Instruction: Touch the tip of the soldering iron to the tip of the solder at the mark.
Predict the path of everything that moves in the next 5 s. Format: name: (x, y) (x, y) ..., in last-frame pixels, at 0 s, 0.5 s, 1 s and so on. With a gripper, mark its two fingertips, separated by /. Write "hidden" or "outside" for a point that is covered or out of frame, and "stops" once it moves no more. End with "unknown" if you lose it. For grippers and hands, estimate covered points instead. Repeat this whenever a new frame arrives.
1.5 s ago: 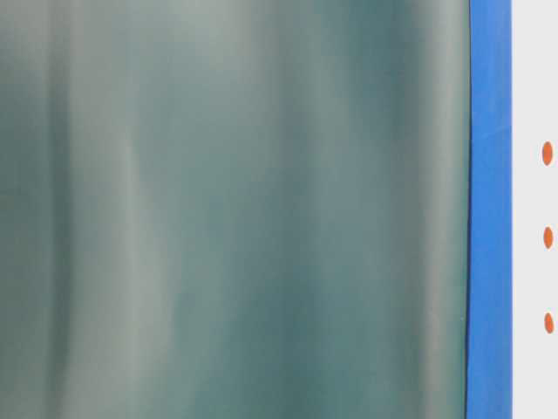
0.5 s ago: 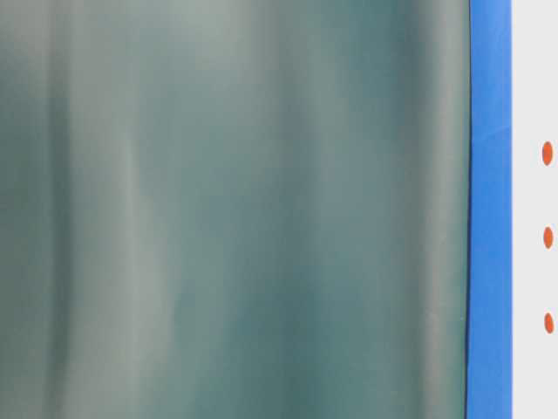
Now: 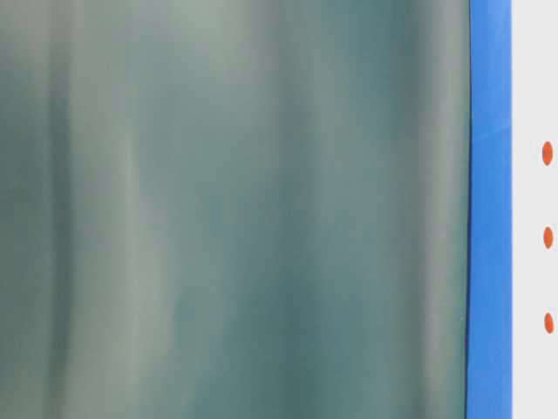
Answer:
red soldering iron: hidden hidden hidden hidden hidden (467, 77) (422, 77) (450, 105) (450, 107) (452, 106) (457, 107)
yellow solder wire: hidden hidden hidden hidden hidden (503, 401) (464, 383) (504, 386) (507, 380) (531, 373) (540, 374)
right gripper: outside outside outside outside outside outside (442, 16)/(436, 9) (466, 66)/(459, 59) (466, 72)/(460, 64) (468, 72)/(462, 64) (473, 73)/(467, 65)

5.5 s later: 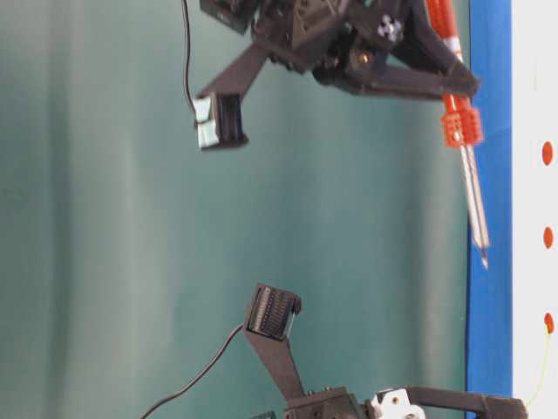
red soldering iron: (460, 116) (478, 135) (495, 154) (509, 169) (509, 169) (509, 169) (509, 169) (509, 169) (504, 166) (474, 145) (449, 125)
yellow solder wire: (541, 375) (542, 374) (542, 374) (542, 374) (543, 374) (544, 374) (545, 375) (539, 376) (505, 382) (492, 394) (483, 399)
right gripper: (478, 88)/(472, 80) (495, 110)/(489, 103) (513, 133)/(506, 125) (527, 151)/(521, 143) (527, 151)/(521, 143) (527, 151)/(521, 143) (527, 151)/(521, 143) (527, 151)/(521, 143) (522, 147)/(516, 139) (493, 125)/(486, 117) (467, 104)/(461, 96)

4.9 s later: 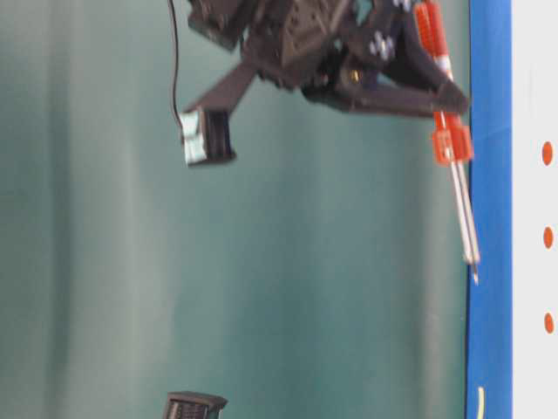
red soldering iron: (449, 127) (447, 118) (444, 109) (443, 101) (456, 99) (495, 100) (518, 100) stops
yellow solder wire: (481, 403) (494, 378) (507, 352) (518, 331) stops
right gripper: (467, 107)/(461, 98) (464, 92)/(458, 83) (461, 77)/(455, 69) (460, 64)/(454, 56) (472, 59)/(465, 51) (510, 59)/(503, 51) (533, 57)/(526, 49) stops

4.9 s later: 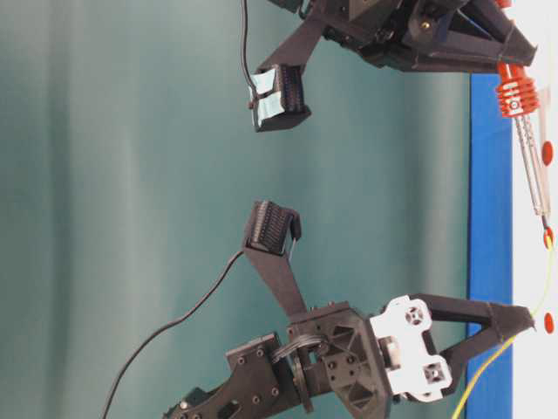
red soldering iron: (518, 100) (518, 100) (518, 100) (518, 100) (506, 97) (457, 75) (430, 61) (430, 61) (443, 58) (455, 56) (487, 52)
yellow solder wire: (519, 332) (519, 332) (519, 332) (472, 344) (443, 353) (446, 356) (449, 336) (472, 290) (480, 283) (486, 282) (489, 283)
left gripper: (532, 312)/(533, 323) (532, 312)/(533, 323) (532, 312)/(533, 323) (471, 346)/(473, 356) (433, 369)/(435, 378) (434, 374)/(437, 384) (445, 338)/(448, 347) (506, 243)/(507, 252) (522, 231)/(524, 241) (531, 229)/(533, 239) (534, 230)/(537, 240)
right gripper: (534, 57)/(527, 49) (534, 57)/(527, 49) (534, 57)/(527, 49) (534, 57)/(527, 49) (522, 53)/(515, 46) outside outside outside outside outside outside

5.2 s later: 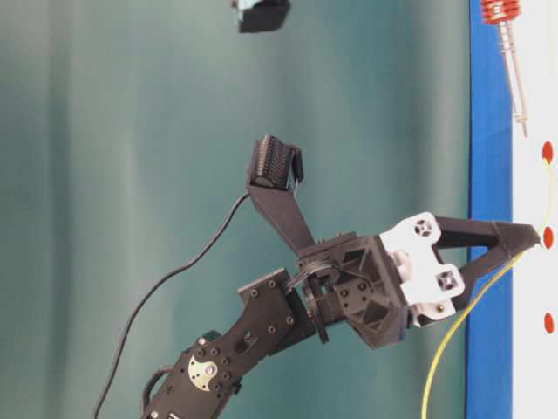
red soldering iron: (508, 49) (515, 52) (522, 54) (527, 57) (527, 57) (527, 57) (527, 57) (527, 57) (527, 57) (520, 57) (424, 61)
yellow solder wire: (490, 283) (488, 282) (486, 281) (485, 280) (486, 281) (486, 281) (483, 280) (475, 279) (454, 286) (385, 334) (387, 345)
left gripper: (535, 230)/(538, 240) (534, 228)/(537, 238) (533, 226)/(535, 236) (532, 225)/(535, 235) (533, 226)/(535, 236) (533, 227)/(536, 236) (529, 227)/(532, 236) (517, 226)/(519, 235) (488, 243)/(489, 252) (381, 339)/(384, 349) (379, 361)/(384, 371)

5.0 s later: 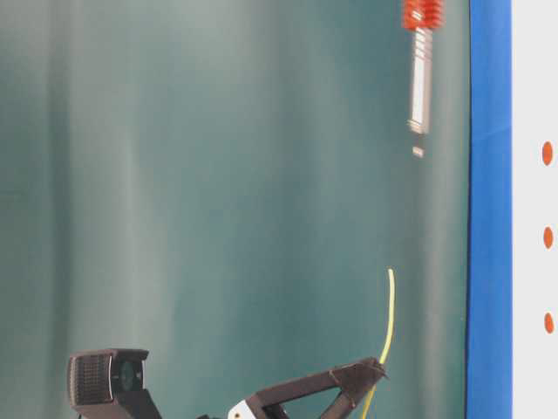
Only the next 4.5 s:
red soldering iron: (422, 61) (392, 55) (382, 39) hidden hidden hidden hidden hidden hidden hidden
yellow solder wire: (387, 346) (388, 348) (417, 363) hidden hidden hidden hidden hidden hidden hidden

